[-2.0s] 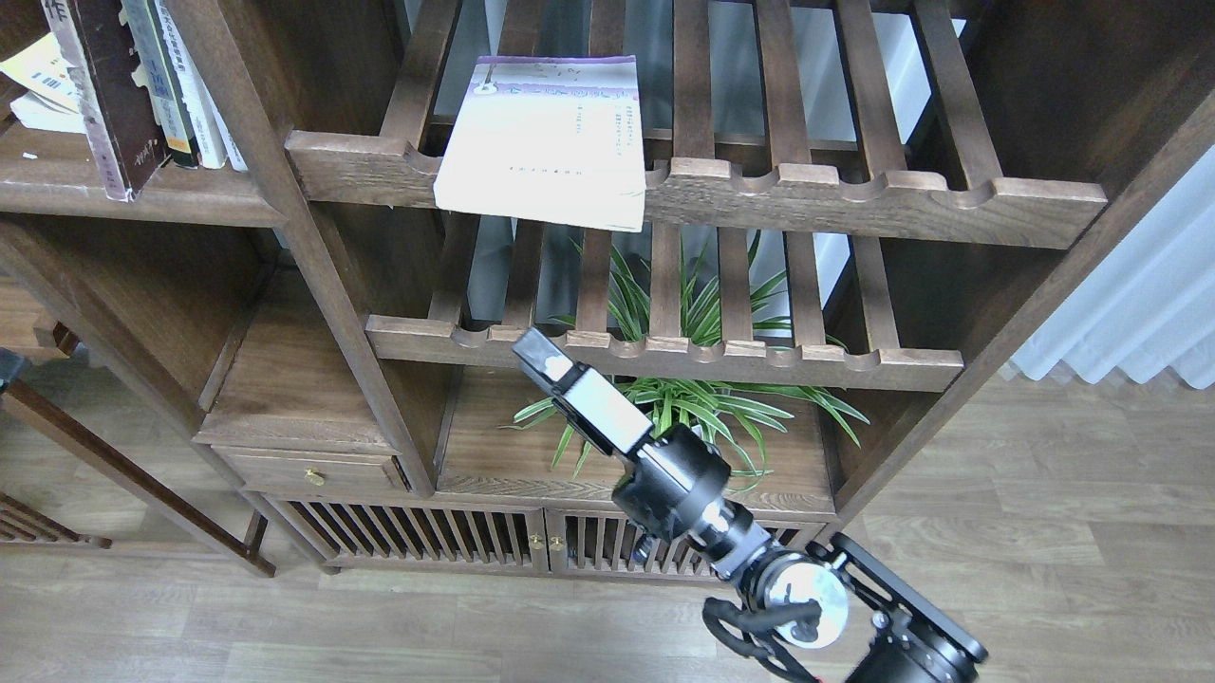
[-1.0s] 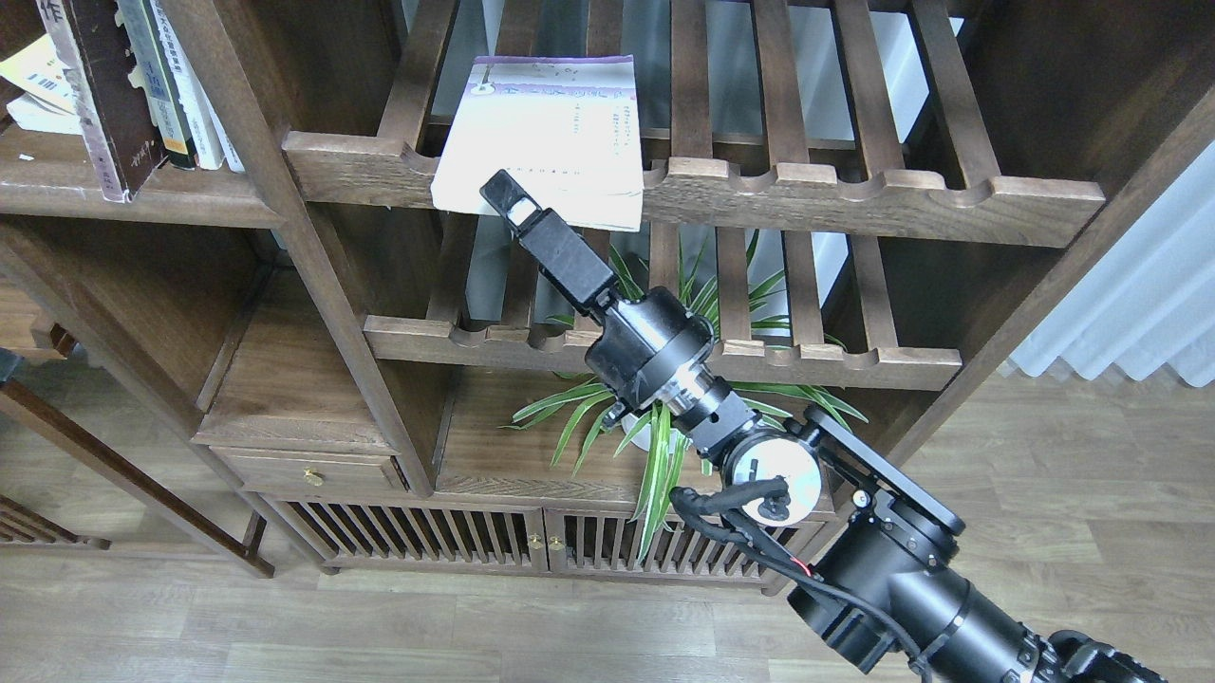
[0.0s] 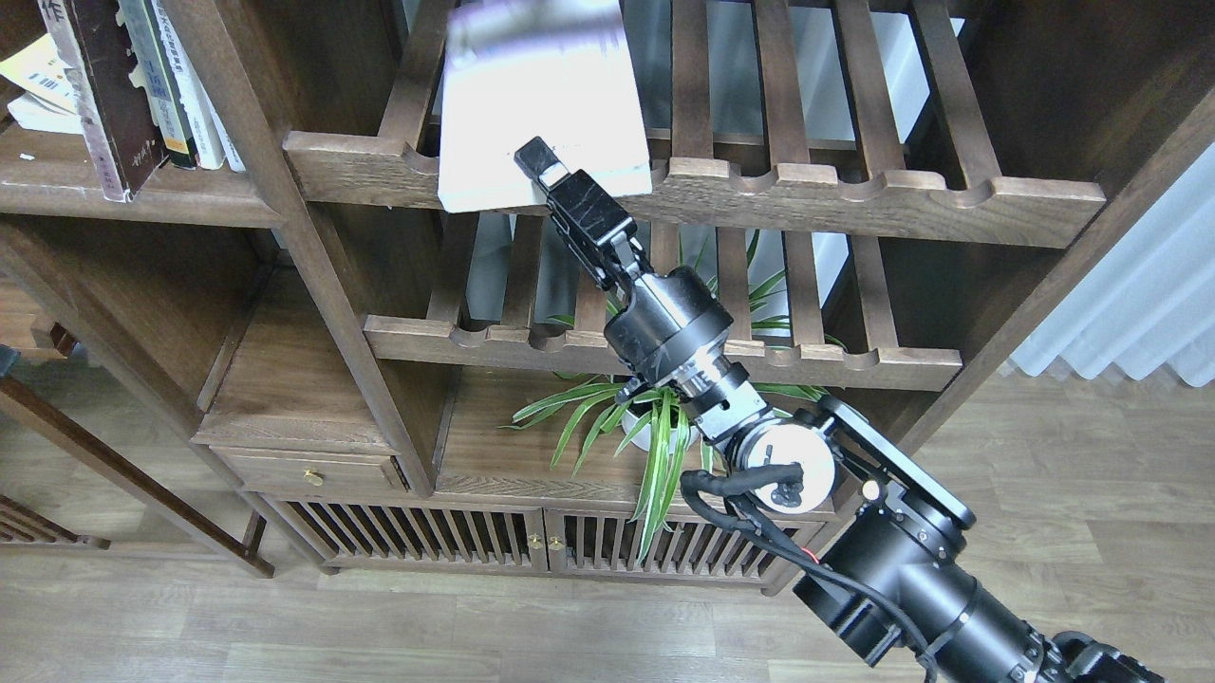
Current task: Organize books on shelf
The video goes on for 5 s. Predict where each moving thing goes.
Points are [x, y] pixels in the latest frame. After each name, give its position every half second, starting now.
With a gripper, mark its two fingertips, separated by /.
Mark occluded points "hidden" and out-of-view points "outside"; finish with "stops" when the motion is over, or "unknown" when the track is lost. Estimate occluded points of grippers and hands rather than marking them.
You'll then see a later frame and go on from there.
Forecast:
white paperback book: [543, 102] [547, 197] [561, 346] [590, 396] [590, 467] [523, 522] [497, 535] [516, 535] [527, 531] [512, 526] [370, 457]
left gripper: [11, 353]/[17, 370] [25, 362]/[30, 381] [111, 387]/[110, 414] [146, 403]/[145, 437] [240, 443]/[242, 487] [375, 480]/[372, 521] [440, 488]/[431, 522] [477, 490]/[462, 522] [487, 490]/[472, 524] [467, 490]/[457, 524] [324, 427]/[315, 464]
right gripper: [530, 148]/[541, 182] [552, 286]/[564, 338] [572, 432]/[585, 478] [600, 471]/[612, 517] [598, 531]/[610, 569] [534, 588]/[553, 619] [507, 603]/[528, 634] [508, 603]/[528, 634] [525, 602]/[544, 634] [542, 594]/[558, 625] [556, 595]/[564, 628]

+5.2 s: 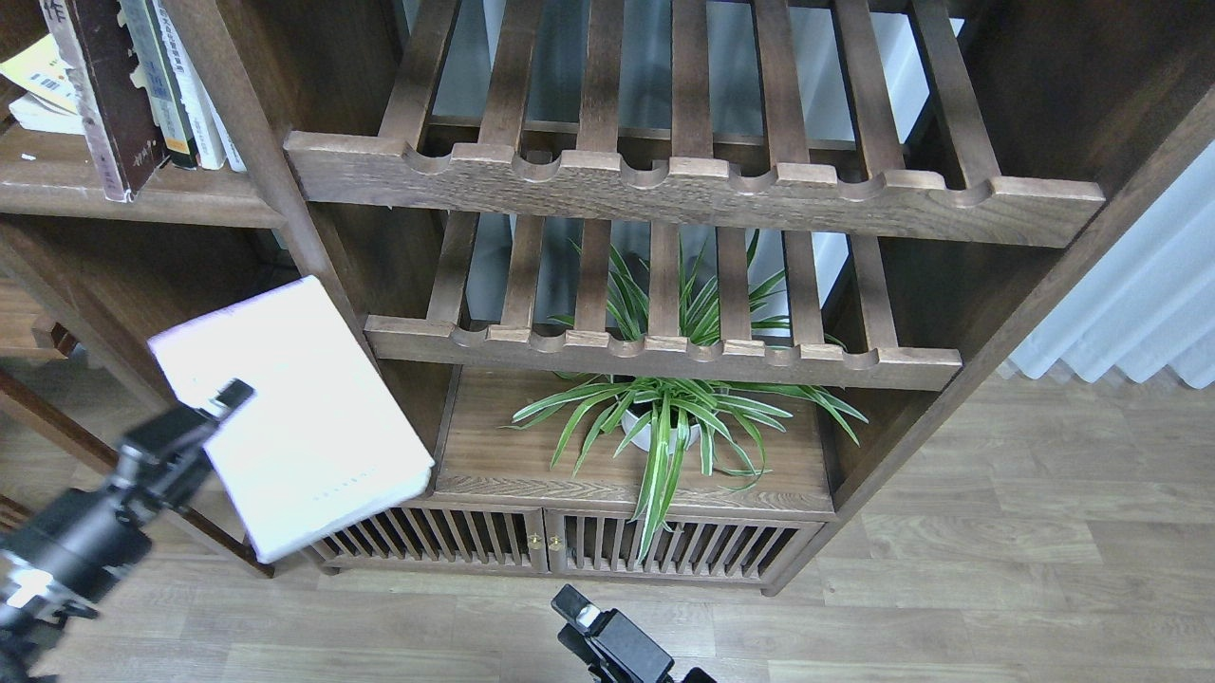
white paperback book: [291, 417] [175, 335] [116, 274] [98, 226] [63, 125] [38, 61] hidden hidden hidden hidden hidden
dark maroon book: [106, 91] [110, 89] [94, 82] [76, 76] stops
left gripper: [245, 389]/[235, 429] [124, 303]/[118, 341] [38, 243]/[32, 281] [23, 214]/[15, 254] outside outside outside outside outside outside outside

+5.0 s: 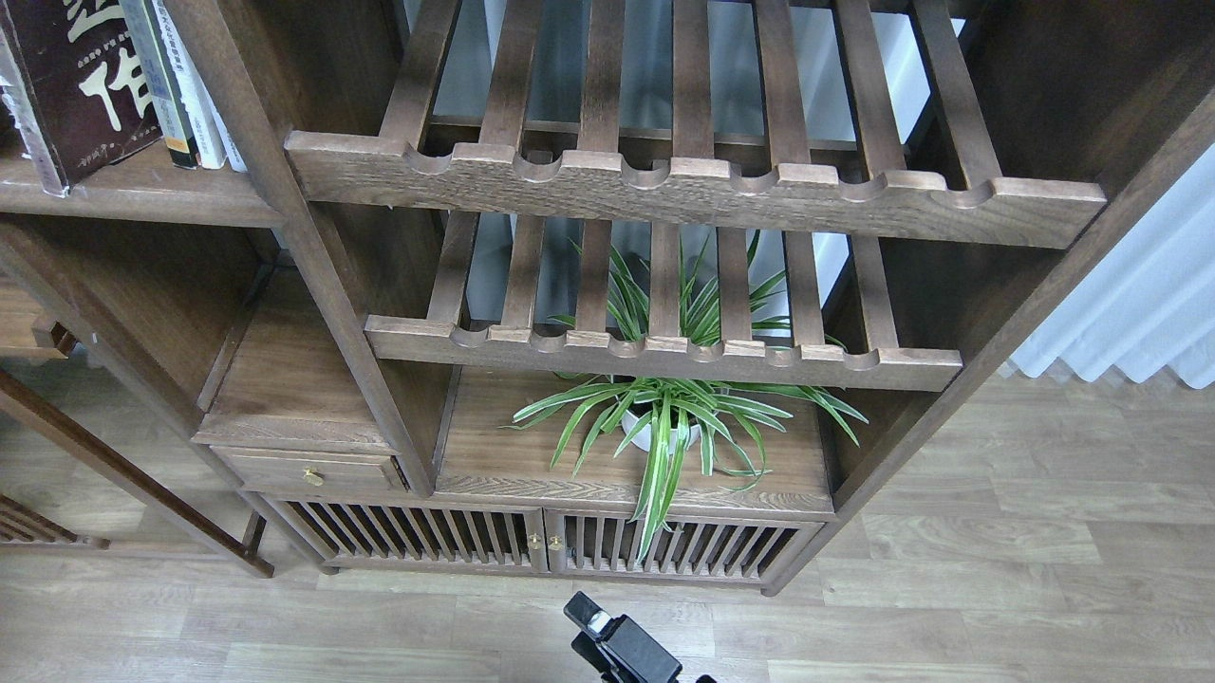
right gripper: [573, 603]/[577, 641] [573, 603]/[577, 641] [573, 603]/[577, 641] [573, 603]/[577, 641] [573, 603]/[577, 641] [573, 593]/[577, 631] [587, 567]/[589, 603] stops

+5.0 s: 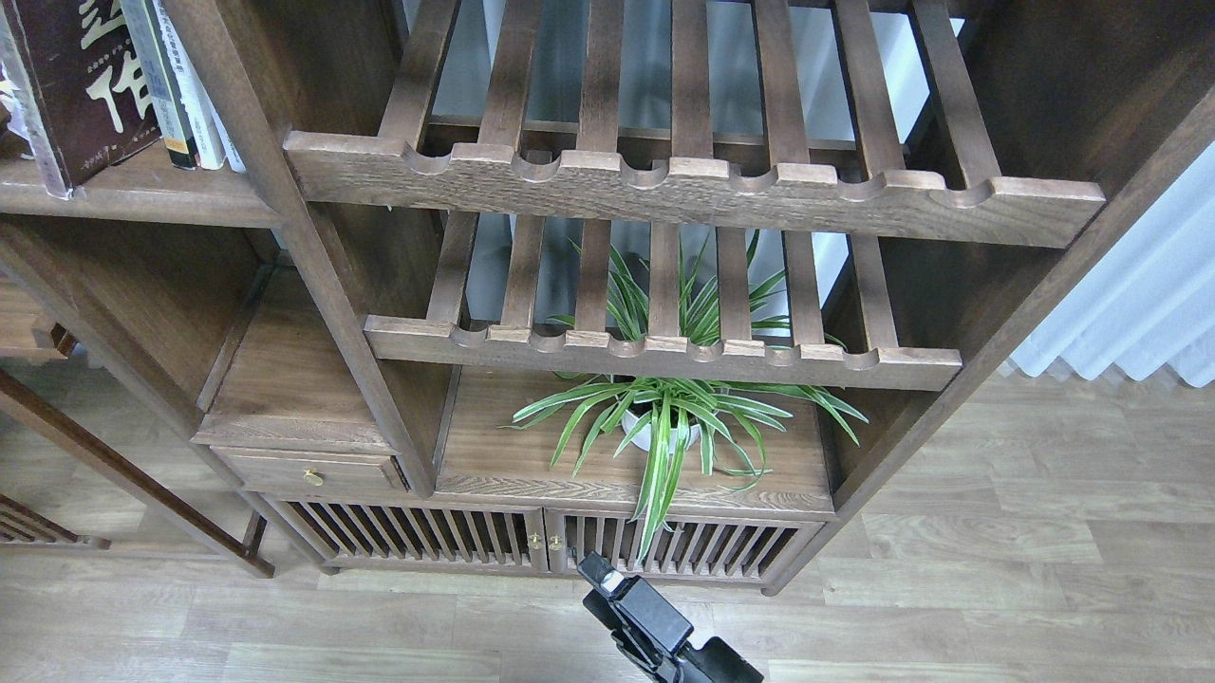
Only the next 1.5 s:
right gripper: [587, 563]/[589, 600] [587, 557]/[591, 595] [594, 550]/[596, 586] [594, 531]/[598, 565]

